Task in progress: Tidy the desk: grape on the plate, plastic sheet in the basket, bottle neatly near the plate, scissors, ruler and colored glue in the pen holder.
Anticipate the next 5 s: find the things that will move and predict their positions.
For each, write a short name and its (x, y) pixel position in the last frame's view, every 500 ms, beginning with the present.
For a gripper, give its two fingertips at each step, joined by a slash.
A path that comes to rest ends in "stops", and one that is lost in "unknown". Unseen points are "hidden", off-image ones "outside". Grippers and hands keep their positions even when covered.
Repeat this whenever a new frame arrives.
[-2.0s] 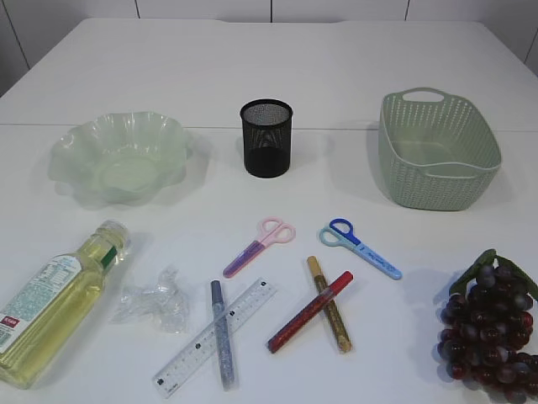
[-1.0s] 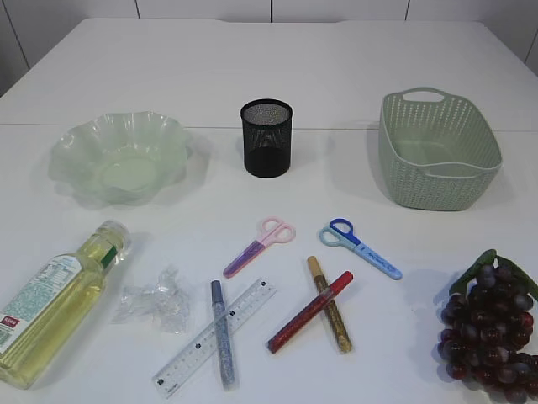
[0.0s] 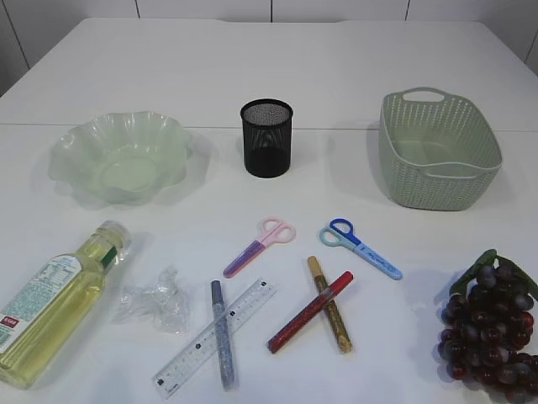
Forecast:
bunch of dark red grapes: (491, 330) (491, 330) (491, 330) (491, 330) (491, 332) (490, 334) (490, 336) (495, 327) (478, 242) (430, 139) (375, 121)
robot's right gripper: outside outside (516, 270)/outside (481, 289)/outside (466, 302)/(525, 304) (459, 311)/(514, 313) (471, 312)/(495, 314) (483, 295)/(501, 296) (525, 203)/outside (454, 46)/(468, 58) outside/(421, 10)

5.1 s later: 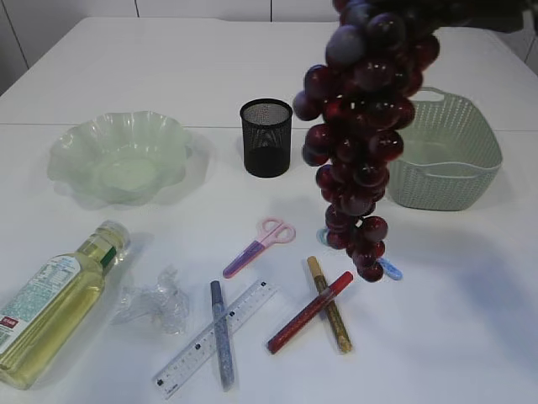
bunch of dark red grapes: (361, 118) (311, 135) (310, 107) (298, 97) (289, 99) (282, 98) (280, 100) (285, 95) (282, 93) (261, 108) (251, 127)
robot's left gripper: outside (12, 126)/(54, 136) (181, 97)/(223, 119) (230, 87)/(293, 108) (256, 105)/(318, 122) (267, 91)/(330, 107) (288, 93)/(314, 101) (291, 93)/(311, 99) (290, 94)/(309, 99) (284, 94)/(303, 97) (274, 102)/(291, 105)
robot's right gripper: outside/(391, 9) (316, 32)/(330, 46) (311, 26)/(325, 39) outside outside outside outside outside outside outside (386, 27)/(440, 32)

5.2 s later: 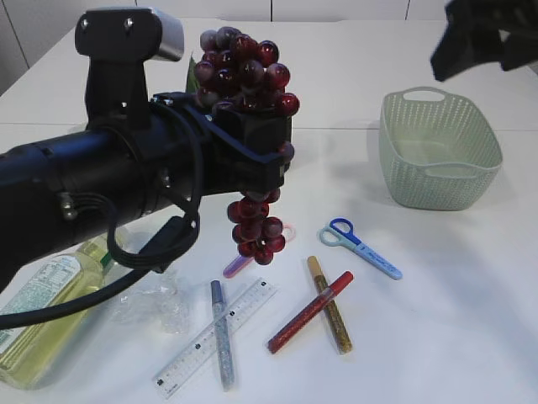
bunch of dark red grapes: (247, 133) (138, 92) (76, 55) (93, 63) (118, 86) (131, 122) (145, 151) stops
robot's left gripper: (267, 121)/(283, 123) (161, 80)/(176, 79) (49, 31)/(64, 27) (96, 22)/(109, 19) (118, 75)/(131, 73) (111, 84)/(140, 79) (109, 97)/(148, 89) (118, 104)/(157, 100) (18, 104)/(67, 104) outside outside
robot's right gripper: (439, 71)/(497, 63) (513, 190)/outside (502, 195)/outside (501, 195)/outside (500, 195)/outside (500, 195)/outside (499, 195)/outside (499, 195)/outside (502, 206)/outside (504, 211)/outside (498, 214)/outside

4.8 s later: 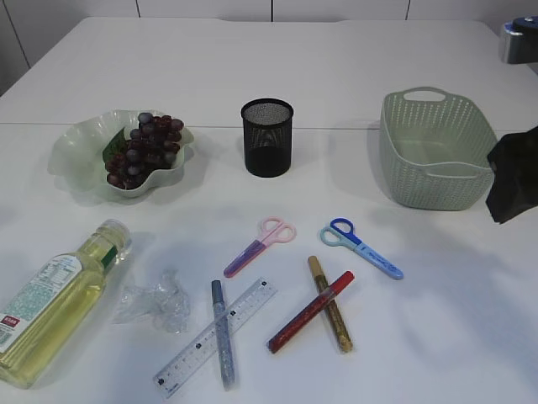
crumpled clear plastic sheet: (156, 303) (156, 303) (156, 303) (156, 303) (156, 303) (156, 304) (156, 310) (153, 310) (142, 304) (154, 260) (217, 190)
robot's left gripper: outside outside outside/(35, 193) (132, 231)/(170, 242) (161, 258)/(201, 262) (161, 278)/(201, 280) (164, 290)/(196, 292) (168, 291)/(174, 292) (159, 292)/(159, 292) (163, 246)/(163, 246) (220, 163)/(220, 163)
robot's right gripper: (498, 213)/outside (498, 215)/outside (495, 214)/outside (490, 211)/outside (489, 210)/outside (488, 208)/outside (488, 208)/outside (487, 208)/outside (487, 207)/outside (486, 206)/outside (483, 205)/outside

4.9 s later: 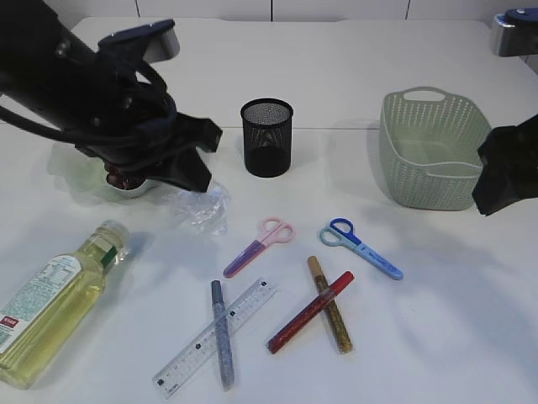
crumpled clear plastic sheet: (197, 205) (281, 144) (295, 136) (301, 116) (306, 97) (315, 91) (316, 92) (317, 94) (324, 91) (338, 83) (383, 112)
robot's left gripper: (203, 186)/(203, 186) (280, 111)/(280, 111) (294, 103)/(294, 103) (294, 72)/(294, 72) (298, 58)/(298, 58) (308, 59)/(308, 59) (310, 59)/(310, 59) (308, 61)/(309, 60) (265, 107)/(304, 107) (167, 171)/(197, 182) (46, 174)/(75, 179)
robot's right gripper: (484, 206)/outside (470, 208)/(528, 197) (381, 150)/(433, 163) (349, 129)/(395, 145) (310, 99)/(348, 115) (303, 94)/(339, 111) (311, 108)/(322, 113) (316, 111)/(317, 111) (316, 110)/(318, 111) (331, 99)/(332, 99) (376, 89)/(377, 90)

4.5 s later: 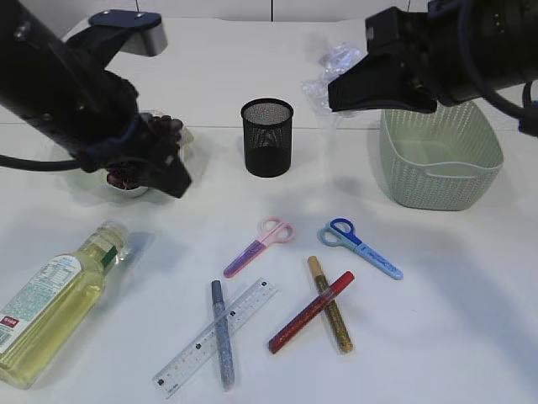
crumpled clear plastic sheet: (339, 82) (385, 113) (430, 144) (441, 159) stops
robot's left gripper: (160, 172)/(190, 183) (44, 174)/(73, 180) (23, 180)/(52, 186) (11, 190)/(39, 197) (1, 205)/(28, 214) outside/(33, 234) (13, 262)/(58, 281) (27, 283)/(71, 301) (34, 308)/(76, 325) (39, 309)/(71, 322) (42, 309)/(75, 321)
robot's right gripper: (332, 99)/(333, 99) (379, 90)/(380, 90) (424, 114)/(425, 114) (424, 138)/(467, 133) (437, 111)/(481, 110) (439, 187)/(487, 177) (492, 219)/outside (491, 217)/outside (489, 214)/outside stops

